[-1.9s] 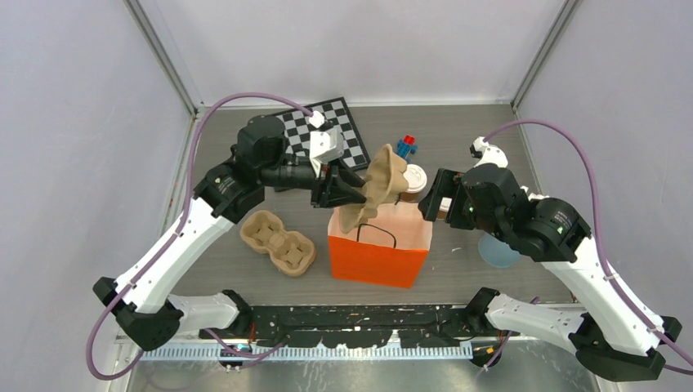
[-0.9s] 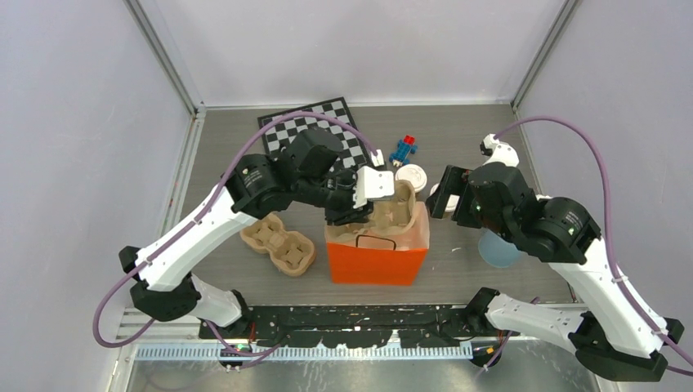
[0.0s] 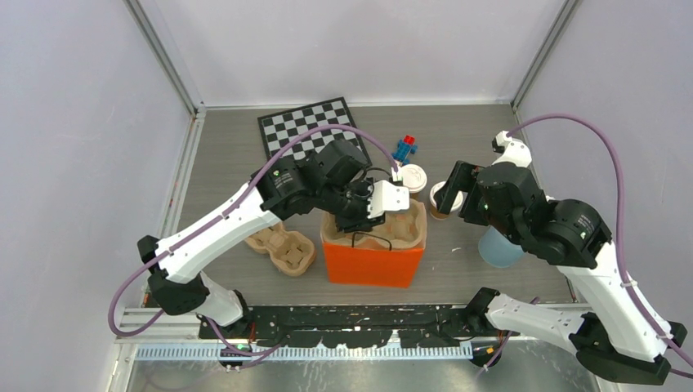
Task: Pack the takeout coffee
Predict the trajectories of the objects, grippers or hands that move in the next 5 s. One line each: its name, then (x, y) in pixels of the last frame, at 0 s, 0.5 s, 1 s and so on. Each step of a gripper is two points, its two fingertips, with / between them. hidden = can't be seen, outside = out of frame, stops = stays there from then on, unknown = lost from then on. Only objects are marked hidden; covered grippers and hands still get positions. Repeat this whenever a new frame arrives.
brown pulp cup carrier: (375, 227) (377, 228) (383, 225) (380, 229) (375, 236) (374, 242) (374, 248) stops
robot's left gripper: (373, 218)/(372, 229) (377, 220)/(376, 232) (385, 217)/(385, 228) (385, 216)/(385, 227) (371, 223)/(371, 234) (370, 219)/(370, 242) (357, 201)/(365, 230) (297, 180)/(332, 200) (299, 192)/(329, 199) (303, 195)/(337, 205) (306, 201)/(338, 211)
robot's right gripper: (437, 195)/(473, 202) (439, 197)/(474, 204) (438, 197)/(474, 205) (437, 196)/(472, 204) (437, 197)/(472, 204) (437, 198)/(473, 205) (430, 194)/(467, 201) (417, 175)/(455, 181) (433, 165)/(468, 174) (439, 191)/(474, 191) (434, 194)/(465, 191)

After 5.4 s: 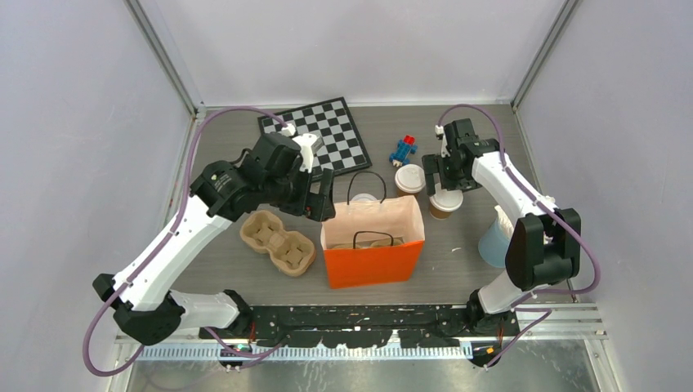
brown coffee cup with white lid: (445, 203) (445, 203) (445, 203) (446, 203) (447, 203) (447, 203) (448, 204) (453, 190) (457, 175) (439, 182) (427, 198)
robot's left gripper: (303, 204)/(335, 213) (302, 202)/(333, 211) (301, 202)/(331, 211) (300, 203)/(330, 211) (301, 202)/(330, 210) (301, 202)/(330, 210) (301, 202)/(330, 210) (302, 203)/(330, 210) (305, 206)/(330, 211) (313, 213)/(335, 216) (326, 211)/(333, 212)
robot's right gripper: (432, 194)/(463, 190) (431, 192)/(461, 188) (433, 194)/(462, 190) (433, 194)/(464, 190) (436, 193)/(466, 191) (436, 194)/(466, 191) (438, 196)/(465, 194) (439, 197)/(466, 196) (452, 165)/(483, 166) (437, 179)/(469, 178) (432, 197)/(459, 193)

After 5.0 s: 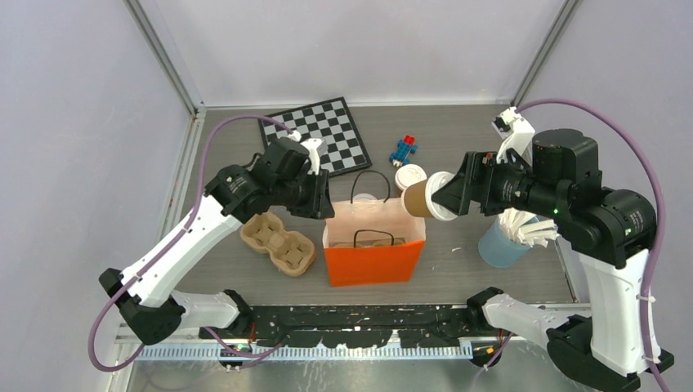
brown pulp cup carrier: (374, 250) (374, 249) (382, 238) (378, 235) (375, 240) (375, 240) (374, 240) (374, 241) (374, 243) hidden hidden
orange paper bag: (374, 243) (374, 241) (384, 230) (378, 225) (374, 233) (374, 233) (373, 233) (372, 235) (373, 239) stops
brown coffee cup with white lid: (429, 197) (408, 211) (398, 211) (382, 228) hidden hidden hidden hidden hidden hidden hidden
robot's left gripper: (324, 212)/(334, 213) (334, 206)/(336, 207) (344, 195)/(345, 195) (321, 197)/(336, 201) (320, 217)/(338, 221) (317, 217)/(334, 224) (324, 209)/(336, 215) (336, 209)/(336, 210) (331, 218)/(332, 218) (321, 215)/(333, 221) (326, 231)/(328, 232)
robot's right gripper: (434, 195)/(462, 192) (414, 209)/(439, 203) (400, 212)/(426, 197) (382, 233)/(405, 208) (371, 248)/(389, 218) (372, 250)/(390, 220) (372, 254)/(390, 224) (374, 251)/(391, 220) (365, 250)/(379, 219) (375, 256)/(388, 226) (375, 256)/(386, 226)

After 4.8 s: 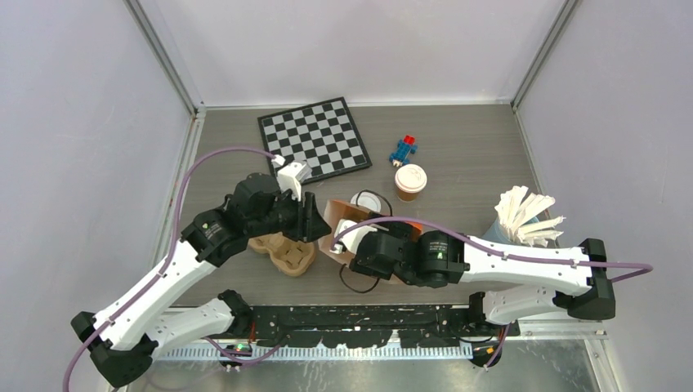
robot's left gripper: (321, 225)/(331, 229) (326, 236)/(326, 236) (327, 238)/(328, 238) (327, 242)/(327, 242) (327, 241)/(327, 242) (327, 242)/(327, 243) (324, 240)/(332, 248) (328, 241)/(333, 244) (329, 241)/(329, 242) stops
robot's right gripper: (376, 255)/(387, 225) (367, 254)/(376, 223) (373, 250)/(378, 221) (371, 245)/(375, 217) (392, 246)/(394, 217) (395, 250)/(397, 220) (398, 252)/(399, 223) (400, 252)/(401, 223) (404, 248)/(407, 219) (401, 248)/(403, 220) (399, 248)/(401, 220)

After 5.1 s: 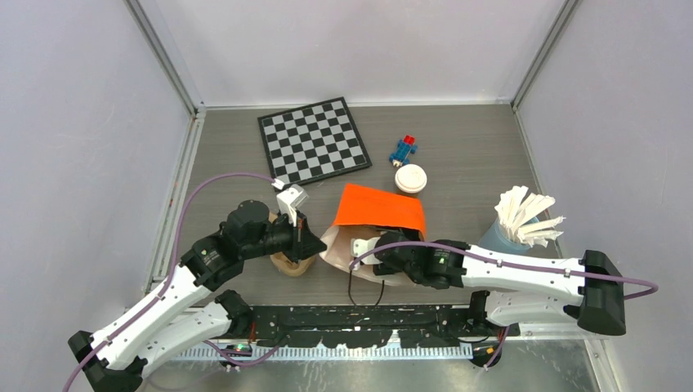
robot's left gripper: (325, 244)/(326, 244) (325, 247)/(326, 247) (325, 249)/(325, 249) (316, 246)/(324, 249) (315, 234)/(329, 239) (322, 225)/(337, 233) (328, 233)/(336, 237) (335, 234)/(335, 234) stops

